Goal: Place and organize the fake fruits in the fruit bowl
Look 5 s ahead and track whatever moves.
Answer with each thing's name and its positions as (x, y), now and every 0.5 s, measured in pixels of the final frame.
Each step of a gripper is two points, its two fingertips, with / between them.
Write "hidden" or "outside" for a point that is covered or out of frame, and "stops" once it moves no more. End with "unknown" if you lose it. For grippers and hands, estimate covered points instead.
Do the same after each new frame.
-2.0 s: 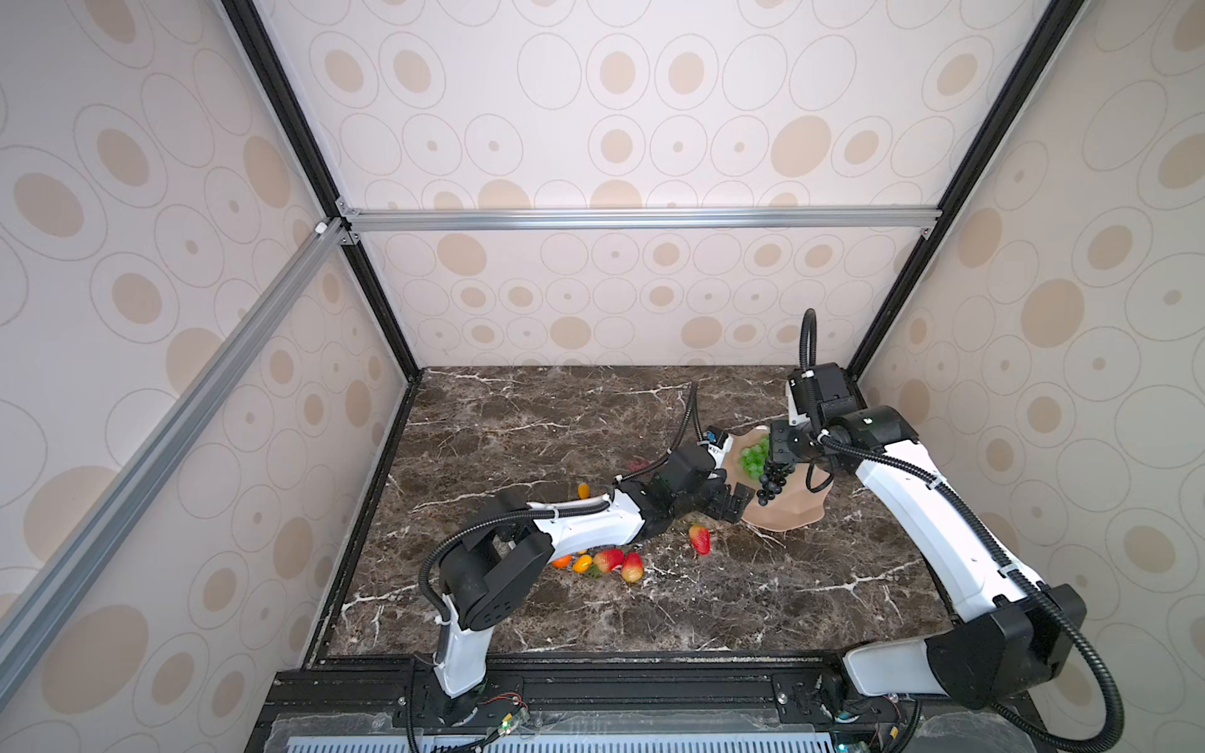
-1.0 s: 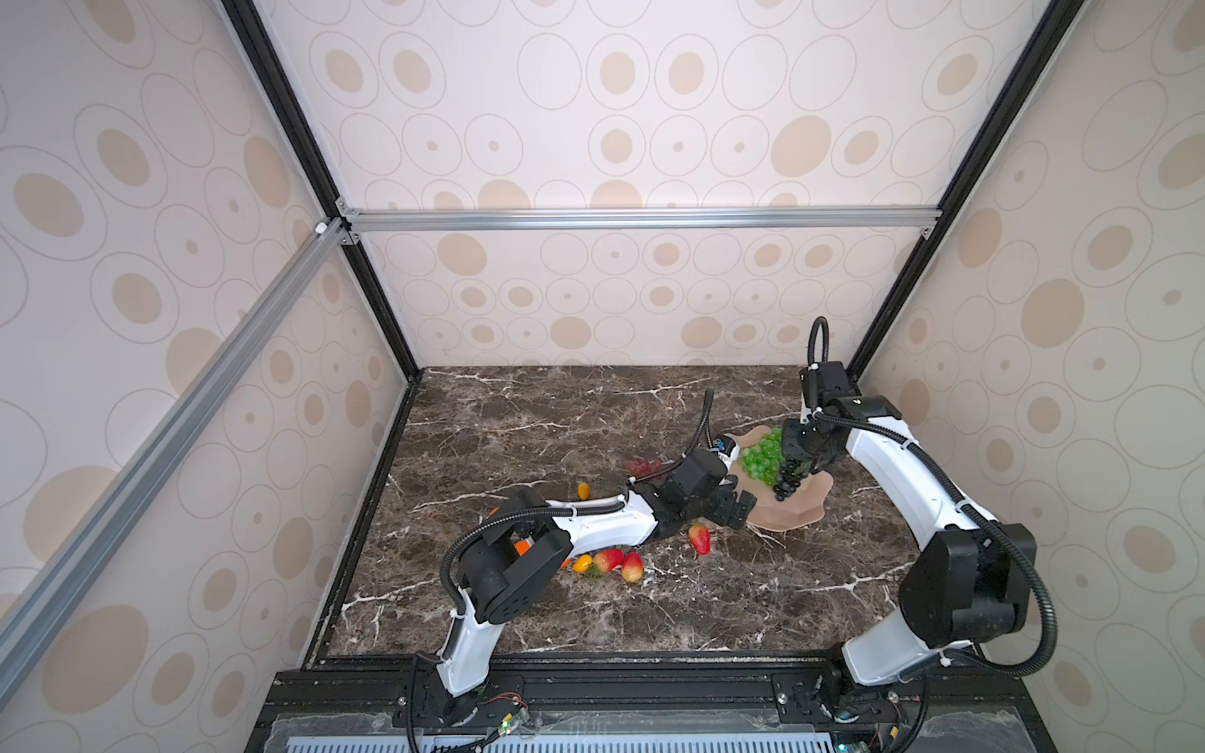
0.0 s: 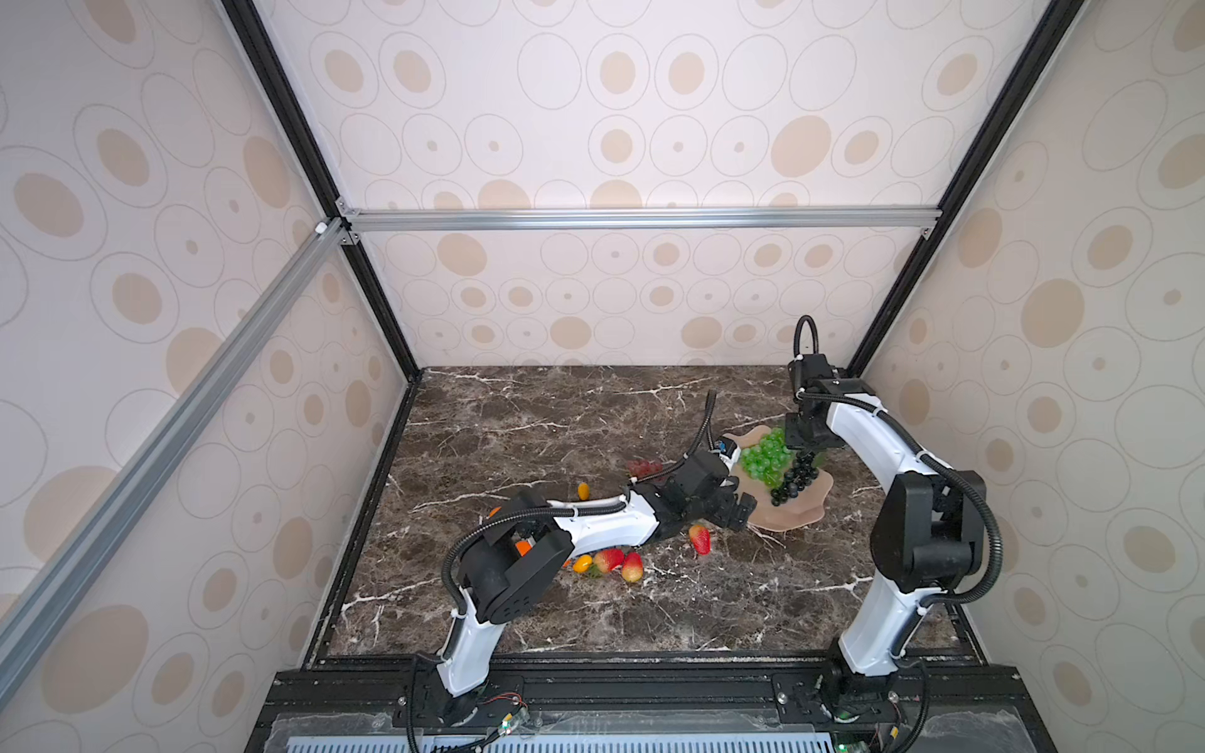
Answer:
left gripper: (746, 521)/(757, 499) (746, 521)/(757, 499) (746, 521)/(757, 499) (745, 521)/(756, 497) (739, 517)/(751, 491) (713, 510)/(723, 482) (659, 503)/(665, 474) (607, 500)/(610, 470) (575, 503)/(578, 473) (558, 503)/(560, 473) (554, 503)/(556, 473)
right gripper: (798, 454)/(808, 454) (796, 453)/(809, 453) (794, 452)/(809, 452) (793, 446)/(812, 447) (788, 445)/(809, 447) (761, 456)/(782, 457) (711, 469)/(731, 467) (661, 482)/(680, 476) (622, 489)/(641, 482) (607, 491)/(626, 482) (606, 492)/(623, 483)

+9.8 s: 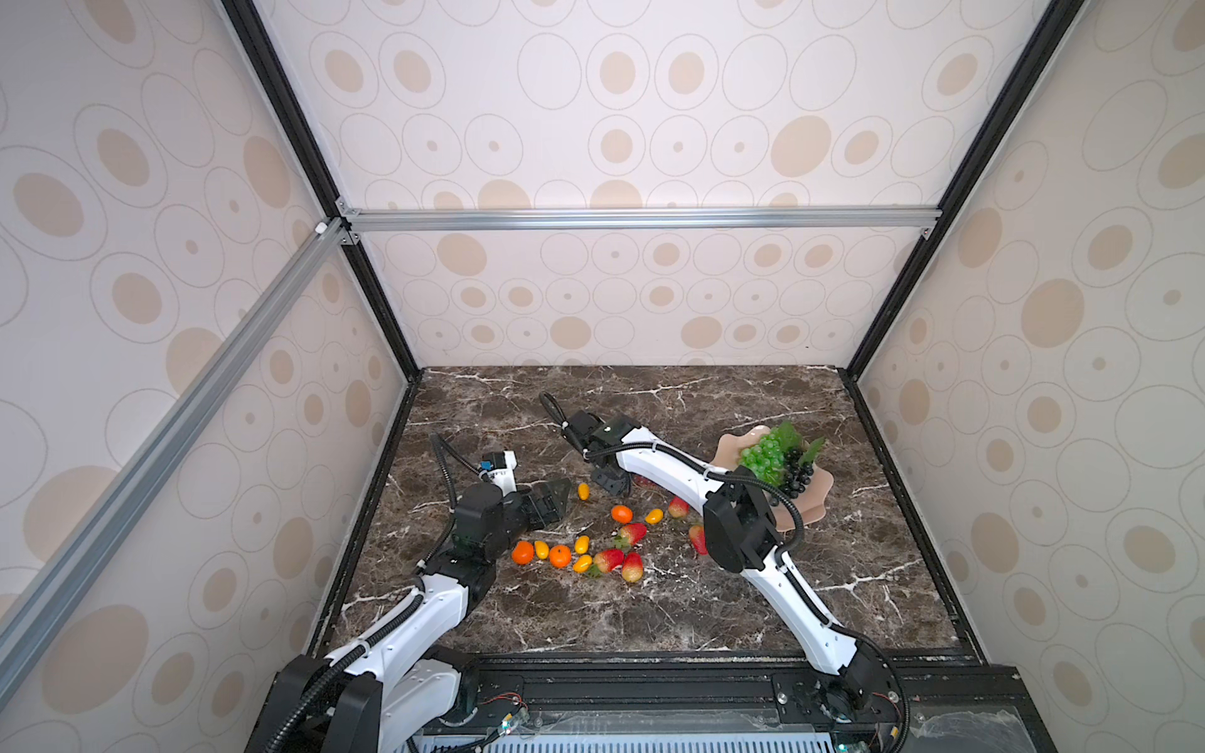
red grape bunch: (653, 474) (653, 474) (659, 476) (689, 472) (720, 468) (746, 468) (757, 481) (770, 492) (787, 497) (798, 499) (804, 497)
left gripper: (565, 512)/(567, 482) (565, 512)/(567, 482) (587, 514)/(595, 484) (618, 510)/(625, 481) (648, 506)/(656, 478) (676, 504)/(684, 477) (696, 508)/(707, 481) (712, 512)/(725, 484) (717, 512)/(731, 486) (736, 514)/(749, 486) (753, 518)/(764, 493)
right gripper: (619, 493)/(627, 488) (618, 491)/(625, 486) (625, 473)/(635, 467) (663, 466)/(673, 461) (702, 459)/(711, 456) (736, 456)/(745, 454) (754, 467)/(763, 465) (771, 478)/(781, 476) (786, 483)/(795, 481) (800, 480)/(810, 478) (806, 476)/(815, 474)

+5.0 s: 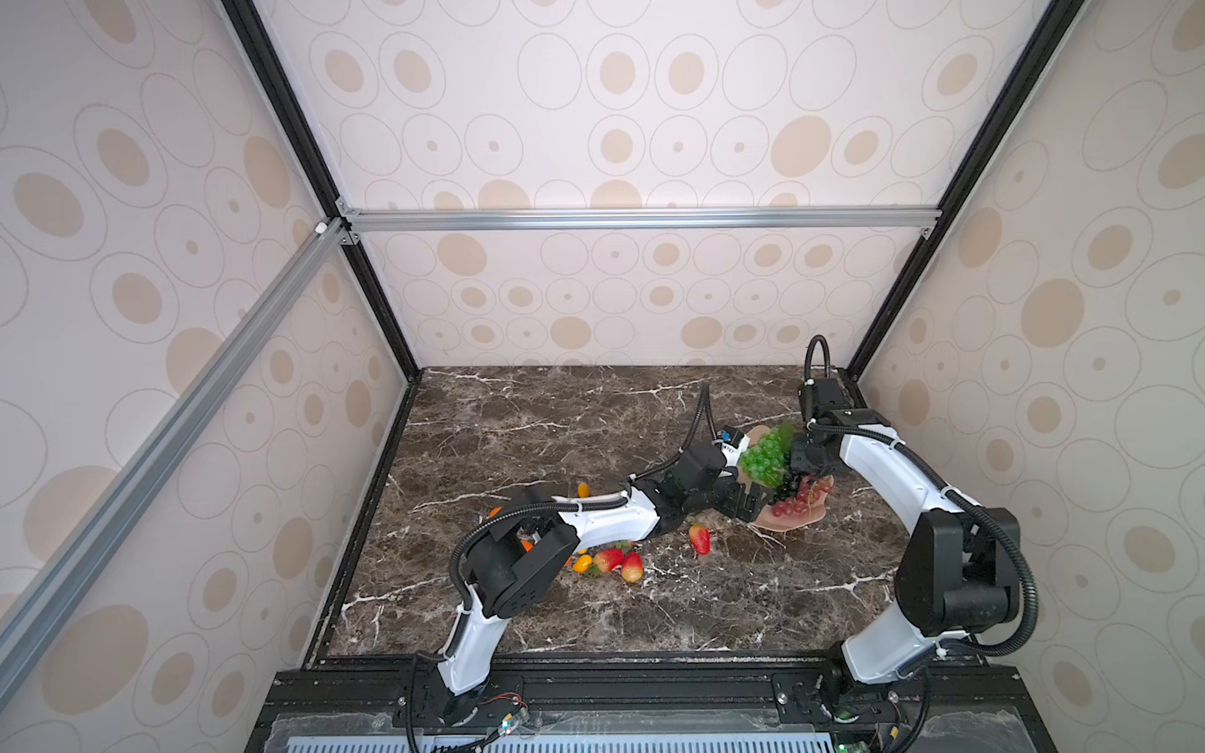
left gripper: (753, 518)/(764, 493) (755, 521)/(768, 497) (737, 520)/(750, 494) (710, 518)/(722, 489) (683, 516)/(695, 484) (632, 510)/(642, 477) (594, 510)/(600, 477) (578, 518)/(584, 486) stops
right gripper: (806, 476)/(815, 474) (804, 473)/(815, 473) (781, 473)/(801, 473) (753, 474)/(773, 474) (725, 474)/(746, 474) (672, 491)/(693, 488) (636, 503)/(657, 497) (616, 510)/(636, 505) stops

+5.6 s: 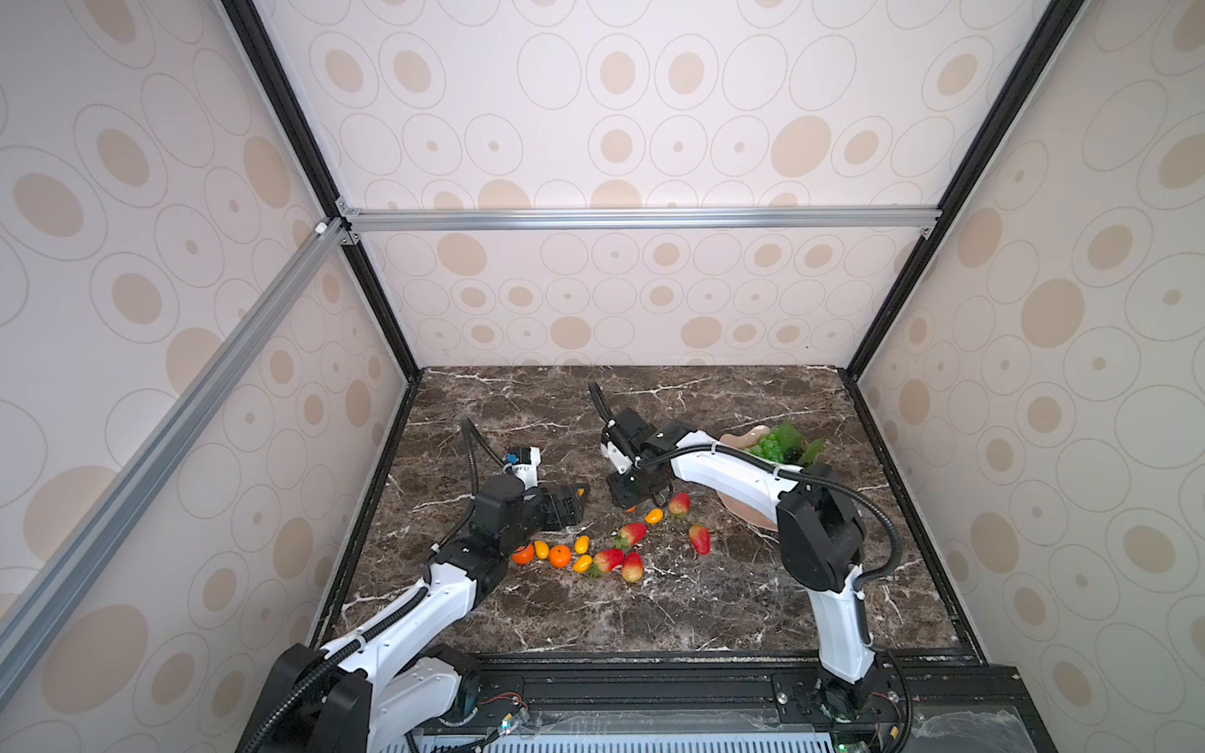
left gripper: (578, 520)/(584, 488) (627, 516)/(635, 484) (674, 510)/(683, 480) (692, 523)/(705, 495) (701, 521)/(716, 496) (702, 521)/(716, 497) (700, 521)/(713, 497) (678, 516)/(689, 488) (633, 509)/(642, 476) (577, 510)/(582, 476) (533, 518)/(532, 484)
right gripper: (616, 505)/(635, 499) (672, 488)/(691, 484) (727, 486)/(746, 484) (733, 488)/(752, 484) (739, 489)/(758, 484) (744, 491)/(764, 484) (741, 487)/(765, 480) (729, 481)/(753, 476) (693, 485)/(717, 480) (636, 508)/(658, 500) (586, 538)/(606, 527)

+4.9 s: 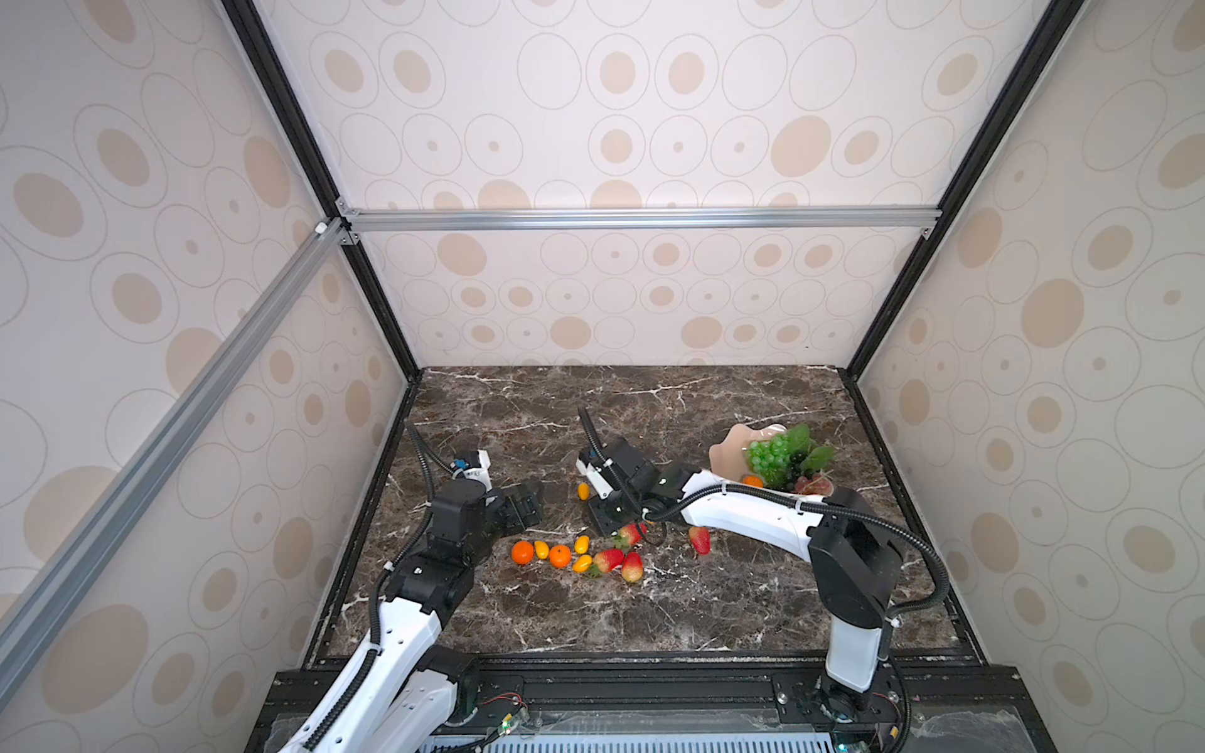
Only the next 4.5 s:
left gripper: (539, 518)/(539, 484) (512, 520)/(505, 484) (510, 518)/(503, 484) (510, 518)/(503, 484) (510, 518)/(503, 484) (510, 517)/(503, 483) (508, 514)/(503, 480) (556, 506)/(556, 473) (604, 499)/(610, 467) (665, 501)/(672, 469)
right gripper: (593, 533)/(614, 521) (555, 561)/(576, 550) (552, 563)/(572, 553) (552, 563)/(572, 553) (553, 563)/(571, 553) (556, 560)/(573, 550) (570, 544)/(587, 535) (616, 531)/(634, 523) (661, 518)/(680, 512) (714, 506)/(732, 505)

